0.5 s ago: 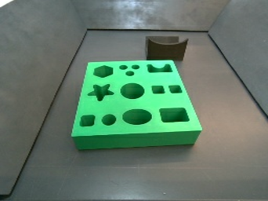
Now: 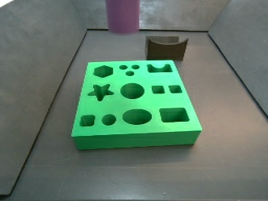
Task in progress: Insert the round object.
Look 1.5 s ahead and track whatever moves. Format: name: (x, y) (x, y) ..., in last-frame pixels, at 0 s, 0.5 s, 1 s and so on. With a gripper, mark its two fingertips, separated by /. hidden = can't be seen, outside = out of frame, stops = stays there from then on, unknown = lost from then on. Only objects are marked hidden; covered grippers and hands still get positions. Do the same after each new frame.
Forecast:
purple cylinder: (123, 3) (122, 31) (129, 59) (131, 67)
robot gripper: outside (103, 24)/(140, 23) (113, 55)/(144, 55) (115, 64)/(146, 65)

